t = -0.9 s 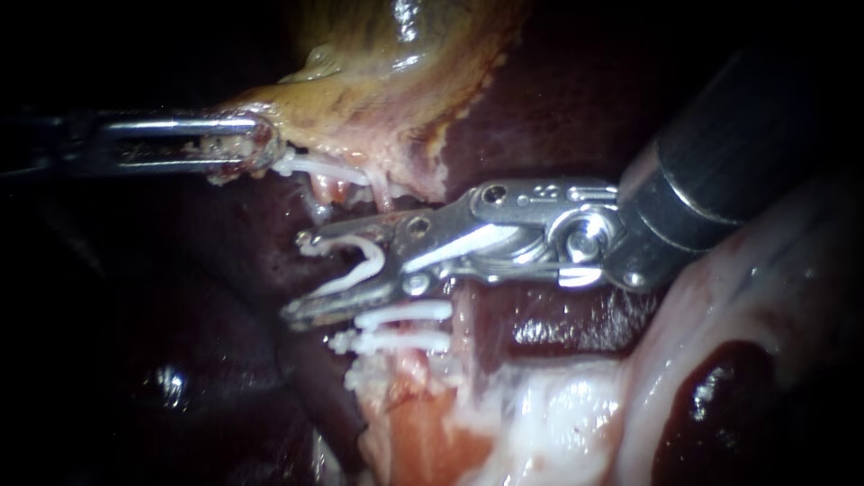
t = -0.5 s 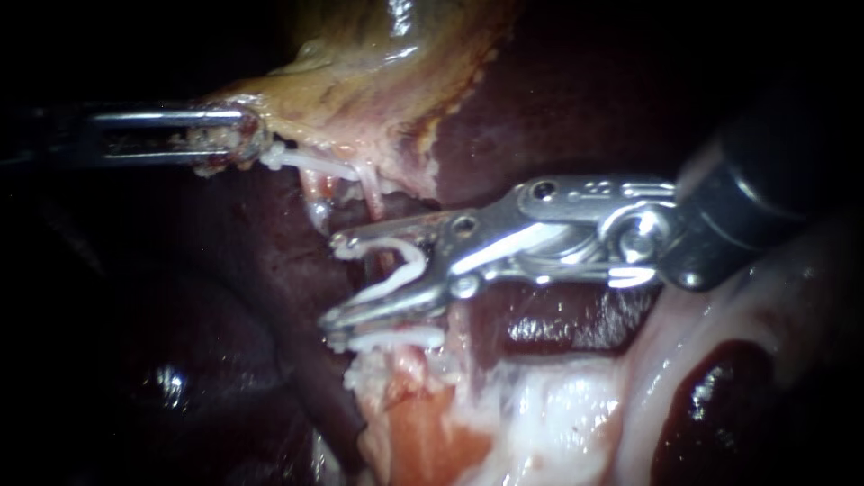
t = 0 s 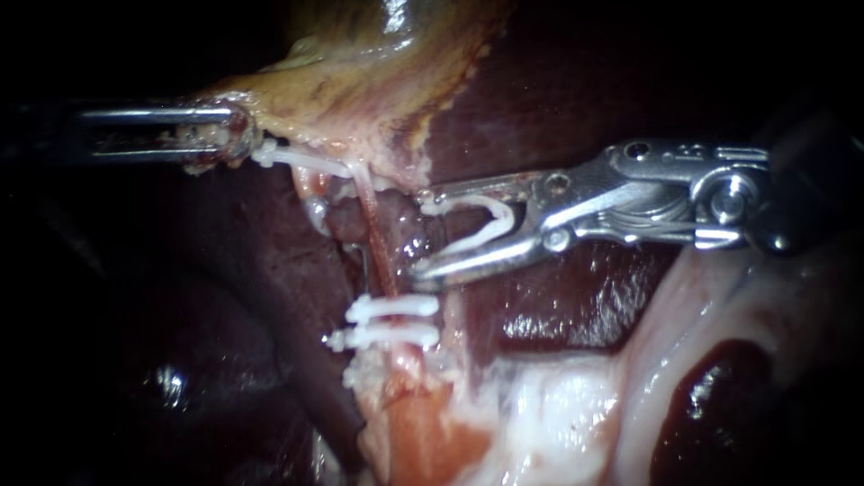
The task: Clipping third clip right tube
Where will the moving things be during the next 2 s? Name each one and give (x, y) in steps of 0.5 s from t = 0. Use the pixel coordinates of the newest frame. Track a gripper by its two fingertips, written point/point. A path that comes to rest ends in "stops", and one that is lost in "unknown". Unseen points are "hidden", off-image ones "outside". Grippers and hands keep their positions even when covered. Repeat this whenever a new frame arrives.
white surgical clip: (470, 232) (370, 239) (342, 234) (337, 227) (331, 220)
right gripper: (421, 197)/(412, 273) (329, 203)/(316, 278) (289, 203)/(274, 279) (281, 208)/(269, 261) (270, 212)/(269, 231)

